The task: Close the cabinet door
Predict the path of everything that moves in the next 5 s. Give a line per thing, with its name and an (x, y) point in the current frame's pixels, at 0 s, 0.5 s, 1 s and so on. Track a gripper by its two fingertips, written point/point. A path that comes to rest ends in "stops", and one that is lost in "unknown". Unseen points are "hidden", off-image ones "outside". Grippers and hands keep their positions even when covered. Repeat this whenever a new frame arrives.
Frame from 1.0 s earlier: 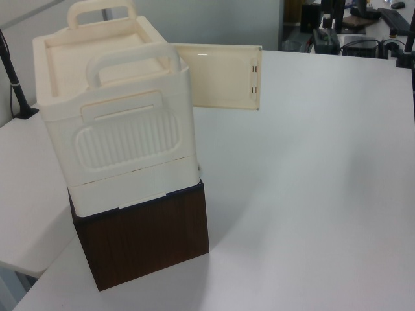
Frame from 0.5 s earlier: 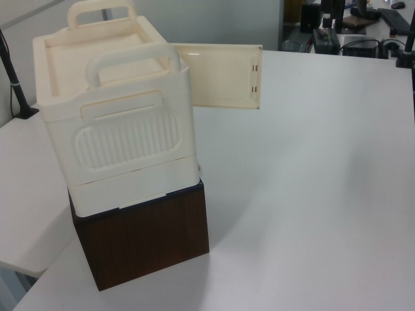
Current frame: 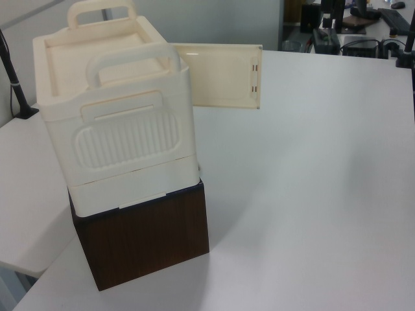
cream cabinet door: (210, 75) (210, 75) (210, 75) (210, 75) (210, 75) (210, 75) (208, 80) (199, 87) (187, 93) (178, 96) (175, 97)
gripper: (337, 18)/(328, 27) (336, 21)/(328, 29) (330, 28)/(326, 32) (309, 39)/(305, 41) (286, 45)/(283, 45) (260, 59)/(257, 59) (250, 70)/(247, 70) (233, 95)/(230, 94) (210, 106)/(207, 105) (188, 108)/(184, 107) (186, 110)/(182, 109)

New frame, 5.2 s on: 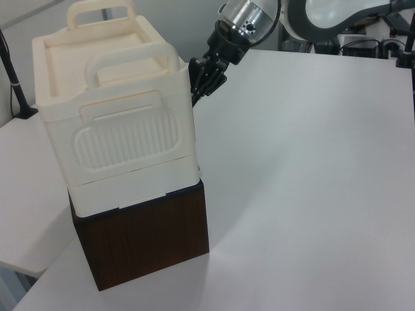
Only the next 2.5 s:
gripper: (185, 108)/(181, 107) (202, 112)/(199, 113) (267, 75)/(265, 77) (300, 56)/(297, 61) (315, 30)/(306, 38) (320, 19)/(308, 30)

